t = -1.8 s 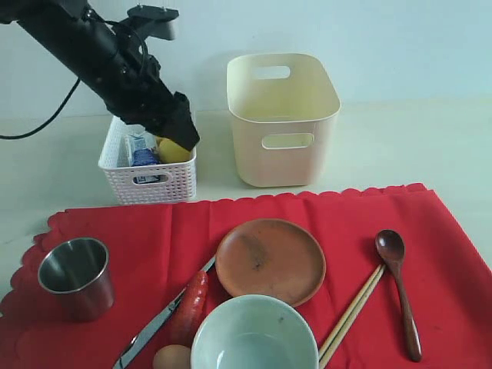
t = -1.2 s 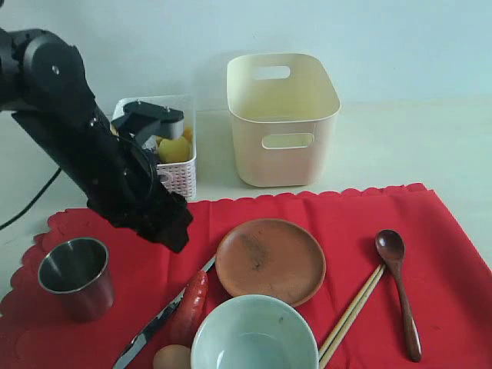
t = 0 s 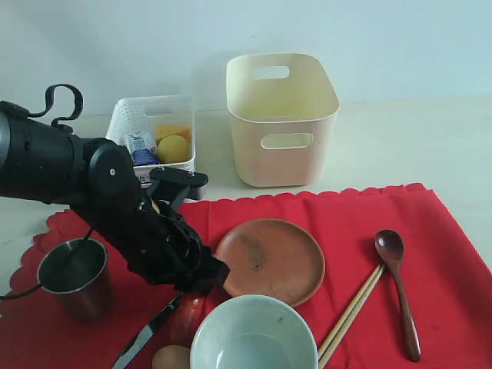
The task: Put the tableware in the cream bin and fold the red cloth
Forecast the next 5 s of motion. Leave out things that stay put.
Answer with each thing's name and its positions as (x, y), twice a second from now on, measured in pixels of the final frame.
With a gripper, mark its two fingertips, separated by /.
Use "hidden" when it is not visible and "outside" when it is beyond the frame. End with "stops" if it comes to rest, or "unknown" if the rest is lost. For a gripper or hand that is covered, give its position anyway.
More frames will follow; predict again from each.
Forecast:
red sausage: (189, 309) (186, 312) (185, 311) (177, 251) (151, 145) (152, 121) (156, 155) (154, 170) (153, 176) (153, 176) hidden
robot's left gripper: (179, 279)/(212, 292) (184, 294)/(211, 305) (185, 292)/(207, 303) (186, 246)/(208, 258) (131, 110)/(154, 116) (150, 110)/(169, 115) (154, 141)/(172, 147) (144, 118)/(178, 128) (132, 135)/(164, 150) (123, 170)/(146, 194) (134, 261)/(134, 321)

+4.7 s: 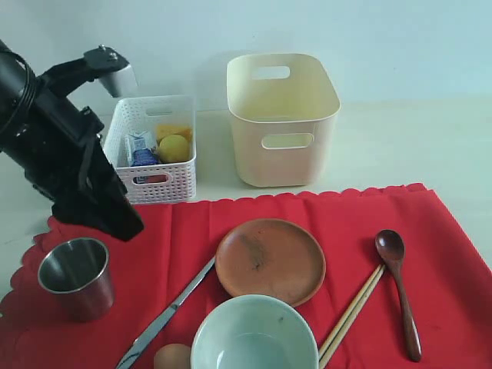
brown egg: (173, 360) (173, 360) (173, 360) (173, 360) (174, 359) (176, 353) (161, 316) (136, 186) (135, 139) (145, 136) (158, 158)
robot's left gripper: (124, 198)/(139, 234) (135, 290)/(132, 356) (159, 289)/(153, 356) (168, 307)/outside (178, 324)/outside (182, 338)/outside (164, 302)/(156, 350) (138, 188)/(149, 227) (93, 106)/(121, 122) (143, 136)/(167, 144) (149, 155)/(171, 162)

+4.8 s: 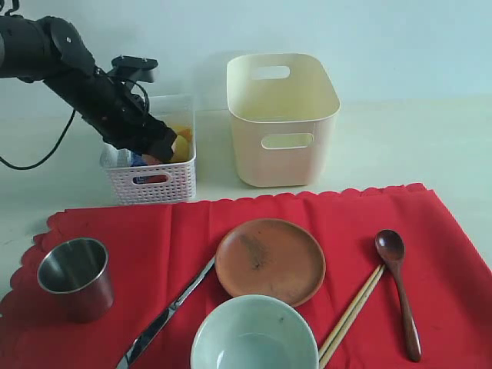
brown egg: (156, 155) (162, 163) stops
steel cup: (76, 279) (76, 279) (76, 279) (76, 279) (76, 279) (76, 279) (76, 279) (76, 279) (79, 262) (93, 180) (107, 97)
robot's left gripper: (148, 152)/(171, 159) (145, 146)/(174, 155) (122, 98)/(153, 110) (94, 93)/(126, 106) (60, 113)/(95, 131) (28, 205)/(63, 228) (56, 252)/(89, 281) (76, 277)/(107, 304) (97, 293)/(103, 298) (95, 261)/(97, 263) (105, 147)/(107, 150)

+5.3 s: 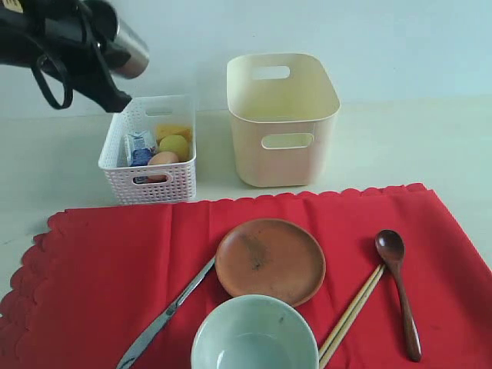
steel cup: (116, 42) (175, 34) (236, 39) (273, 63) (271, 93) (285, 138) stops
robot's left gripper: (125, 56)/(127, 59) (172, 32)/(174, 35) (243, 46)/(244, 49) (276, 77)/(278, 80) (274, 102)/(276, 105) (265, 69)/(286, 93) (245, 77)/(257, 91) (219, 118)/(219, 118) (179, 165)/(180, 166) (142, 239)/(142, 239) (145, 272)/(148, 275)

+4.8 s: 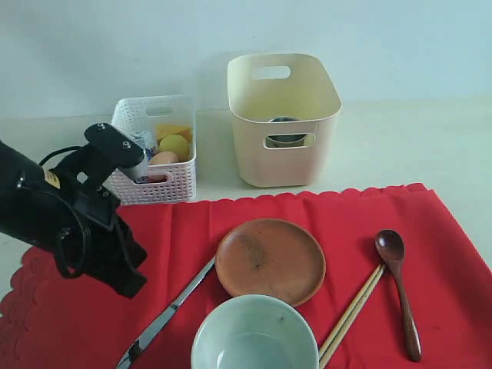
steel table knife: (165, 317) (165, 317) (165, 317) (165, 317) (161, 310) (166, 310) (175, 314) (176, 314) (176, 306) (171, 292) (168, 289)
brown wooden plate: (270, 263) (270, 263) (270, 263) (270, 263) (280, 267) (287, 268) (293, 268) (294, 268) (304, 272) (309, 278) (305, 279)
robot's left gripper: (140, 259)/(141, 260) (152, 260)/(174, 281) (171, 275)/(190, 299) (185, 279)/(203, 304) (186, 293)/(196, 308) (198, 242)/(198, 242) (180, 267)/(197, 290) (192, 279)/(212, 305) (197, 291)/(212, 309) (192, 297)/(195, 302) (191, 275)/(195, 280)

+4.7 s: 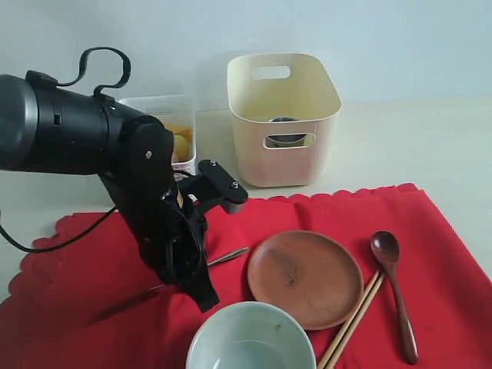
steel table knife: (168, 286) (169, 291) (170, 296) (169, 293) (168, 290) (169, 289) (169, 278) (171, 231) (175, 224) (182, 215) (181, 169)
pale green bowl: (251, 349) (248, 346) (245, 342) stops
robot's left gripper: (191, 284)/(194, 289) (190, 277)/(194, 282) (196, 286)/(196, 286) (188, 279)/(201, 297) (191, 276)/(204, 295) (188, 267)/(200, 287) (188, 272)/(193, 279) (189, 218)/(194, 226) (192, 214)/(197, 221) (199, 204)/(204, 211) (194, 158)/(200, 164)

